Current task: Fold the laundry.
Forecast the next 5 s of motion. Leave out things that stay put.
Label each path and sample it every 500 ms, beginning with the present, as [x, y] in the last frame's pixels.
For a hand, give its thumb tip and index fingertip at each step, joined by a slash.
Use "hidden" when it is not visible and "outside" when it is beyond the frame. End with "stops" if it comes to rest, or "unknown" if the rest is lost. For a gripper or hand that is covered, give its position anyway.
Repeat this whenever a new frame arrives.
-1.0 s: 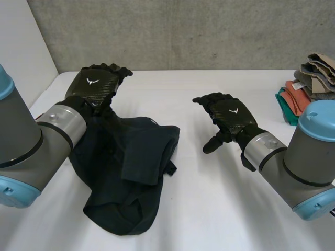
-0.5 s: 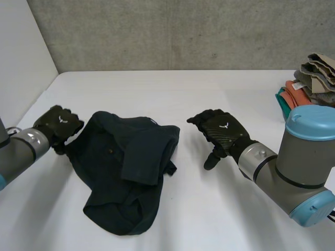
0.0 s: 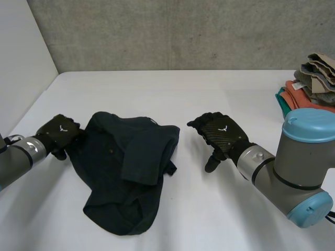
dark navy shorts: [124, 168] [120, 167] [120, 141] [121, 133] [123, 138] [126, 143] [120, 125] [135, 131] [137, 132] [122, 119] [125, 114]
left black robot hand: [63, 158]/[85, 134] [72, 143]/[83, 134] [152, 142]/[162, 129] [159, 150]/[169, 136] [119, 164]/[128, 152] [79, 178]/[86, 168] [65, 117]/[75, 103] [80, 92]/[90, 78] [104, 107]/[114, 92] [121, 132]/[131, 116] [117, 104]/[129, 87]
right black robot hand: [207, 170]/[188, 124] [210, 166]/[191, 121] [237, 142]/[224, 97] [234, 137]/[224, 98] [212, 146]/[202, 117] [189, 155]/[181, 135] [219, 118]/[209, 103] [239, 101]/[230, 93] [238, 116]/[225, 100] [225, 143]/[204, 109] [192, 149]/[180, 109]

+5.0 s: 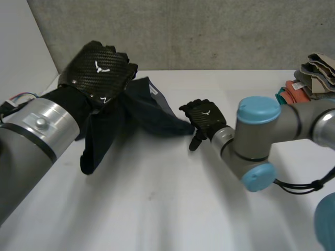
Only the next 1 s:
dark navy shorts: [125, 114] [123, 120] [187, 168]
left black robot hand: [117, 104]/[129, 87] [96, 100]/[107, 85] [112, 187]/[121, 174]
right black robot hand: [192, 149]/[180, 109] [215, 116]/[209, 105] [274, 192]/[260, 179]

